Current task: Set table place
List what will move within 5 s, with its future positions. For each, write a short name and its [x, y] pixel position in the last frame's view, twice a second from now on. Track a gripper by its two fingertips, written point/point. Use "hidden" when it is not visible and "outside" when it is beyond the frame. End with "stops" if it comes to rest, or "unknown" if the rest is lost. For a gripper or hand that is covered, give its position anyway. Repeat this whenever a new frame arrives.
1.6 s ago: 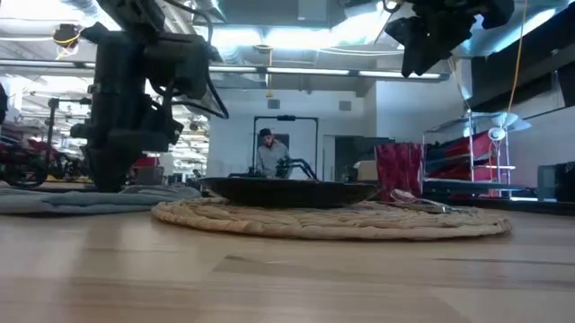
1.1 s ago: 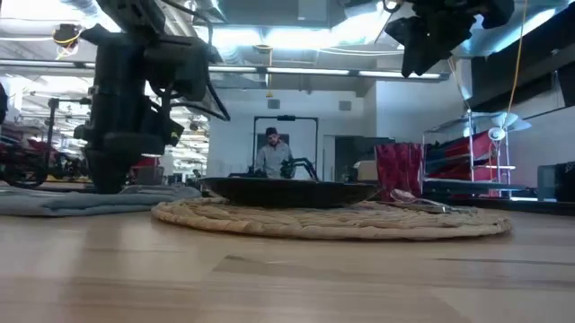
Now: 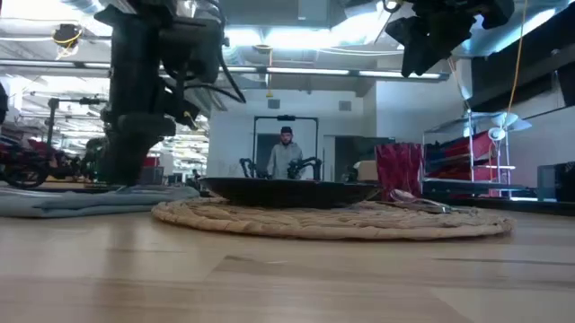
silver fork: [72, 192] [72, 192] [72, 192] [72, 192] [72, 192] [82, 192] [99, 193] [99, 193] [99, 193] [95, 193] [92, 193]
left gripper: [115, 189]/[119, 188] [124, 187]/[128, 186] [134, 185]/[137, 184] [130, 187]/[134, 185] [130, 182]/[134, 182] [130, 184]/[133, 183] [123, 194]/[127, 191] [90, 179]/[104, 180] [27, 195]/[41, 192] [12, 200]/[25, 196] [9, 200]/[20, 196]
right gripper: [404, 77]/[419, 75] [404, 77]/[419, 75] [404, 77]/[419, 75] [416, 100]/[431, 99] [423, 116]/[438, 115] [422, 117]/[438, 116] [422, 117]/[438, 116] [423, 116]/[439, 115] [425, 113]/[441, 111] stops

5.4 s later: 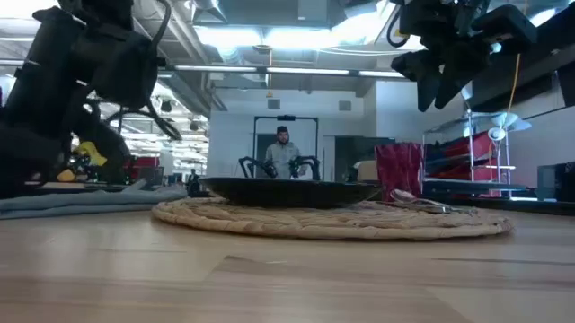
left gripper: [0, 200]/[7, 196] [13, 196]/[19, 193] [26, 192]/[31, 190] [39, 188]/[43, 188] [52, 191]/[56, 190] [53, 191]/[57, 189] [61, 193]/[65, 191] [49, 192]/[52, 190] [16, 199]/[27, 196] [21, 199]/[31, 196] [25, 199]/[35, 196]

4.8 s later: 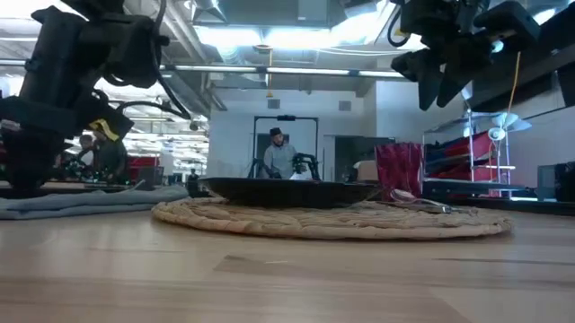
silver fork: [80, 193] [80, 193] [80, 193] [75, 192] [76, 178] [85, 181] [89, 187] [92, 191] [92, 194] stops
left gripper: [21, 199]/[31, 196] [31, 199]/[41, 196] [40, 199]/[48, 196] [42, 198]/[47, 196] [70, 182]/[72, 180] [91, 183]/[90, 182] [84, 187]/[94, 183] [70, 190]/[96, 183] [54, 195]/[78, 188] [36, 200]/[47, 195] [31, 204]/[32, 200]

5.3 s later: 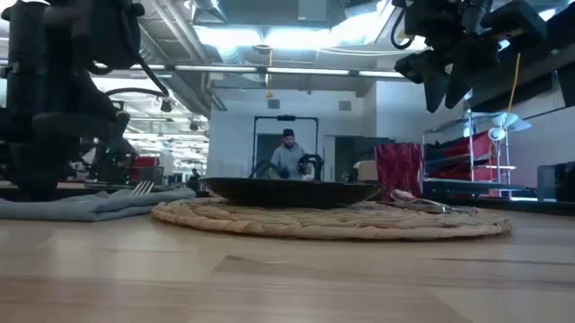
left gripper: [39, 204]/[36, 200] [44, 205]/[40, 201] [46, 181]/[49, 179] [118, 178]/[120, 177] [147, 189]/[149, 187] [148, 191]/[150, 189] [146, 192]/[148, 190] [152, 177]/[154, 175] [173, 124]/[175, 121] [148, 79]/[174, 70] [116, 93]/[152, 76]
right gripper: [431, 112]/[448, 109] [431, 112]/[448, 109] [430, 111]/[448, 108] [430, 111]/[448, 108] [430, 111]/[448, 108] [430, 111]/[448, 108] [430, 111]/[448, 108] [424, 80]/[445, 93] [423, 13]/[444, 50] [448, 6]/[453, 23] [457, 12]/[457, 31]

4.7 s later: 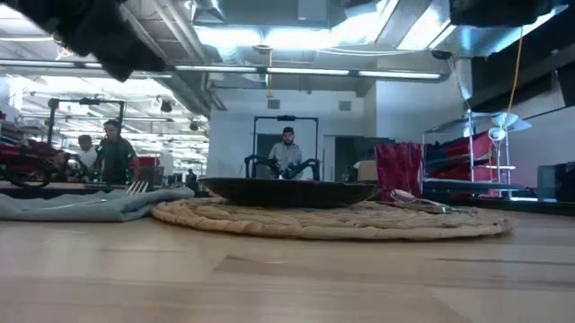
left gripper: [124, 81]/[166, 68] [111, 101]/[143, 82] [105, 119]/[124, 91] [118, 128]/[135, 92] [113, 166]/[145, 131] [121, 130]/[149, 94] [119, 116]/[146, 79] [114, 112]/[141, 74] [111, 109]/[140, 70] [111, 106]/[144, 69] [111, 104]/[148, 67]
right gripper: [450, 8]/[453, 23] [461, 15]/[460, 37] [471, 26]/[474, 45] [464, 54]/[473, 65] [464, 67]/[470, 99] [464, 69]/[471, 108] [467, 66]/[471, 108] [469, 63]/[472, 107] [467, 65]/[477, 110] [457, 74]/[489, 116] [447, 84]/[501, 123]

